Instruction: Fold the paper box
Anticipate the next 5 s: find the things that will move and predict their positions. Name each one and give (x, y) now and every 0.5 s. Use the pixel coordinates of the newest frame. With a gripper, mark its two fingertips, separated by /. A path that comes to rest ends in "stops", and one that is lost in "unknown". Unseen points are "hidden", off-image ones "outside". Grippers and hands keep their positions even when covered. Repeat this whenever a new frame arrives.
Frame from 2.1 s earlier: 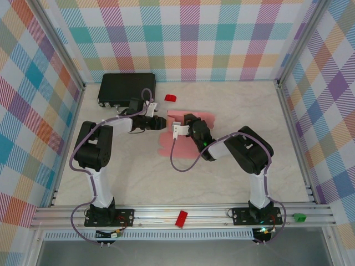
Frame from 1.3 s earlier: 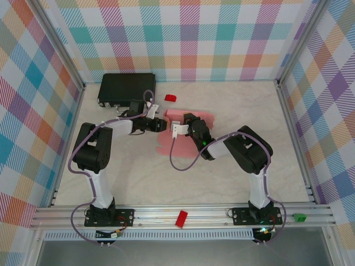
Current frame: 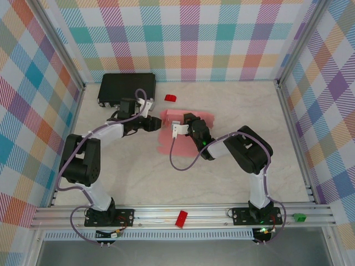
pink paper box: (183, 132) (183, 132) (182, 132) (182, 132) (182, 132) (182, 132) (182, 131) (181, 131) (179, 135) (175, 140) (173, 145)
robot's left gripper: (155, 120)/(161, 122) (149, 114)/(156, 115) (151, 118)/(158, 118) (159, 123)/(165, 123) (163, 121)/(168, 122) (166, 122)/(170, 122) (167, 121)/(169, 122) (166, 122)/(166, 122) (164, 122)/(164, 122) (161, 128)/(161, 128) (159, 134)/(159, 134)
robot's right gripper: (185, 115)/(185, 114) (185, 115)/(185, 114) (184, 114)/(184, 114) (184, 114)/(184, 114) (184, 114)/(184, 113) (184, 114)/(184, 113) (185, 113)/(185, 113) (183, 115)/(183, 113) (180, 124)/(182, 113) (190, 122)/(200, 109) (215, 122)/(226, 118)

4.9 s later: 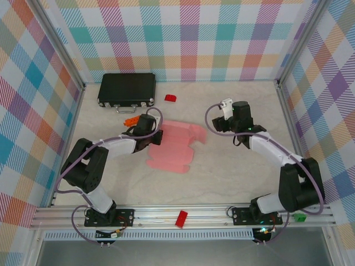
robot's right gripper: (215, 120)/(228, 114) (208, 127)/(217, 123) (200, 133)/(207, 129) (194, 135)/(201, 131) (189, 137)/(195, 133) (188, 138)/(192, 136) (186, 139)/(190, 136) (187, 140)/(190, 137) (185, 140)/(189, 137) (186, 136)/(191, 133) (187, 131)/(191, 129)

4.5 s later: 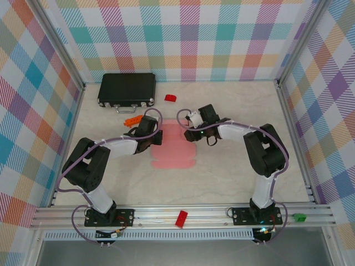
pink paper box: (172, 145) (176, 144) (179, 144) (180, 143) (180, 142) (180, 142) (180, 143) (179, 144) (178, 145) (179, 143) (179, 137)
robot's right gripper: (186, 136)/(191, 133) (187, 131)/(190, 129) (190, 129)/(192, 128) (190, 128)/(192, 127) (191, 127)/(192, 127) (191, 126)/(193, 126) (191, 128)/(194, 127) (189, 129)/(197, 127) (189, 134)/(202, 130) (186, 137)/(199, 132) (200, 148)/(212, 148)

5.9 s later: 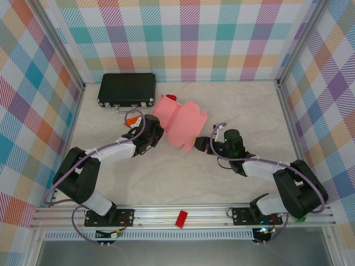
pink paper box: (179, 122) (179, 122) (185, 126) (192, 128) (193, 131) (192, 136) (192, 139) (193, 139) stops
robot's left gripper: (160, 131)/(160, 130) (161, 133)/(161, 133) (163, 138)/(165, 133) (159, 144)/(166, 129) (152, 131)/(167, 124) (160, 137)/(173, 135) (166, 141)/(176, 138) (169, 145)/(176, 141) (172, 143)/(179, 139) (172, 148)/(180, 143) (163, 136)/(176, 133)
robot's right gripper: (194, 140)/(200, 142) (192, 134)/(196, 135) (197, 134)/(198, 134) (206, 135)/(207, 135) (208, 133)/(209, 133) (205, 133)/(207, 133) (202, 129)/(204, 129) (199, 126)/(200, 125) (194, 126)/(195, 125) (193, 123)/(197, 121) (197, 108)/(208, 104)

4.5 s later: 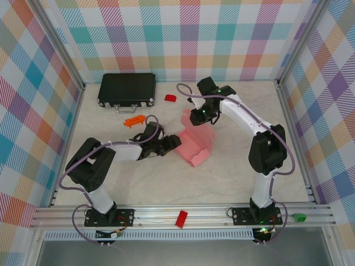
robot's left gripper: (172, 148)/(180, 143) (163, 137)/(176, 133) (166, 128)/(177, 128) (174, 136)/(180, 135) (173, 148)/(179, 146) (172, 149)/(179, 147) (172, 148)/(180, 145) (173, 148)/(179, 146) (173, 149)/(180, 147) stops
robot's right gripper: (193, 123)/(196, 122) (197, 108)/(208, 104) (218, 135)/(231, 134) (210, 159)/(219, 162) (205, 143)/(213, 146) (201, 135)/(212, 136) (215, 141)/(222, 143) (214, 143)/(219, 145) (211, 142)/(214, 144) (209, 142)/(211, 144) (207, 146)/(209, 147)

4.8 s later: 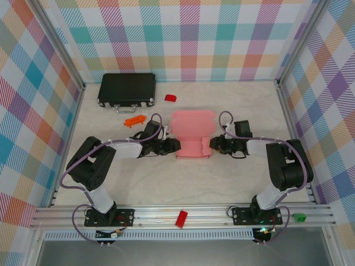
pink paper box: (192, 133) (194, 133) (195, 133) (197, 133) (198, 132) (199, 132) stops
robot's left gripper: (175, 149)/(181, 147) (177, 149)/(181, 148) (180, 150)/(183, 148) (181, 150)/(184, 149) (182, 149)/(185, 148) stops
robot's right gripper: (208, 146)/(210, 147) (208, 146)/(210, 147) (211, 146)/(214, 147) (212, 146)/(216, 146) (213, 147)/(215, 147) (214, 146)/(216, 146) (213, 146)/(217, 146) (212, 144)/(218, 144) (213, 143)/(218, 143) stops

